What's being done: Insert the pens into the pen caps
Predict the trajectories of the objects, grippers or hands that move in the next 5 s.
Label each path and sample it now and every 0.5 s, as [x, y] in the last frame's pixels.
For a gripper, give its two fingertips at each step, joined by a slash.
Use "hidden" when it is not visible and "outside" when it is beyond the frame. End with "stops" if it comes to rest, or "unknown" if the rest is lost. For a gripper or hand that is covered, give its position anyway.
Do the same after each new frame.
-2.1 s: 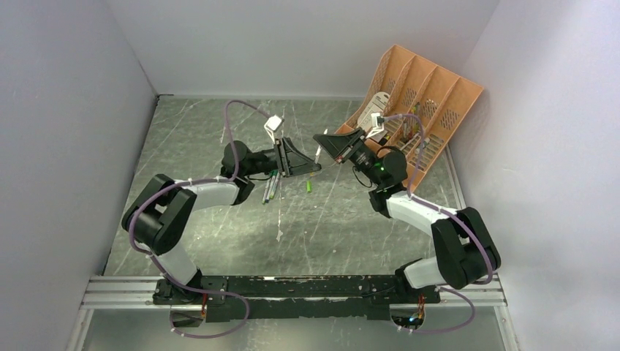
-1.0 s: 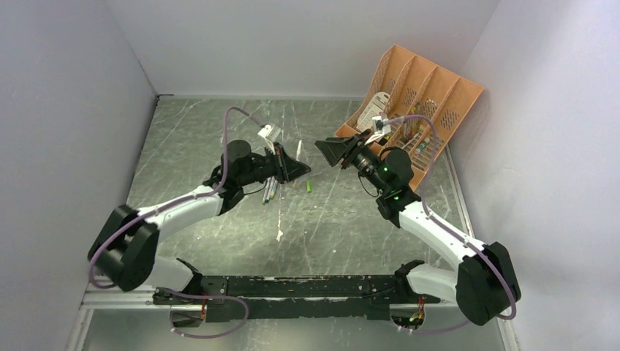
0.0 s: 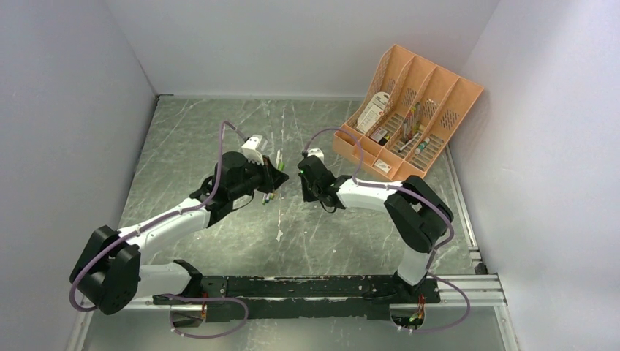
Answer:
white pen: [276, 170] [277, 171] [278, 173] [278, 175] [279, 178] [282, 181] [305, 190] [311, 185] stops
light green pen cap: hidden hidden [309, 176] hidden hidden [309, 157] [309, 147] stops
robot's left gripper: [285, 175]/[286, 176] [286, 177]/[287, 177] [286, 179]/[287, 179] [285, 182]/[286, 182] [283, 181]/[284, 181] [296, 186]/[297, 186] [326, 197]/[326, 197] [329, 189]/[329, 190] stops
robot's right gripper: [305, 192]/[305, 192] [316, 183]/[317, 183] [313, 168]/[314, 168] [306, 168]/[317, 168] [306, 174]/[309, 173] [311, 159]/[312, 159] [310, 145]/[311, 145] stops

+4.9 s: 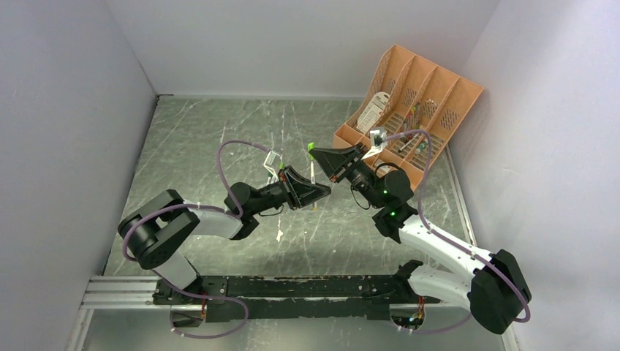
white pen: [314, 184] [314, 184] [314, 184] [315, 183] [318, 178] [313, 162] [316, 162] [318, 162] [326, 156] [330, 153] [306, 168]
light green pen cap: [311, 149] [311, 149] [311, 149] [313, 149] [316, 149] [314, 139] [319, 148] [323, 155] [332, 148] [336, 144] [312, 154]
robot's left gripper: [330, 190]/[330, 191] [330, 191]/[330, 191] [331, 191]/[331, 191] [332, 188]/[332, 188] [334, 185]/[334, 185] [330, 169]/[330, 170] [327, 165]/[327, 166] [329, 173]/[329, 175] [338, 165]/[338, 166] [343, 163]/[342, 164] [305, 160]/[306, 161]
robot's right gripper: [312, 149]/[313, 148] [312, 148]/[313, 148] [312, 148]/[313, 148] [315, 148]/[315, 148] [315, 151]/[316, 150] [316, 153]/[320, 151] [321, 143]/[333, 134] [318, 139]/[321, 138] [328, 130]/[329, 130] [334, 128]/[335, 127] [338, 144]/[351, 145]

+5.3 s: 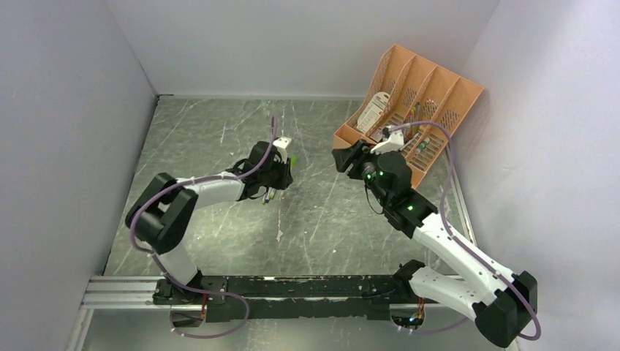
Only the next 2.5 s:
robot's left gripper: [288, 179]/[292, 181] [285, 176]/[293, 178] [264, 146]/[285, 152] [244, 159]/[268, 159] [237, 160]/[261, 153] [240, 162]/[264, 155]
robot's right gripper: [335, 150]/[348, 153] [329, 163]/[340, 165] [310, 180]/[311, 180] [285, 177]/[286, 177] [297, 158]/[315, 158] [332, 158]/[354, 161]

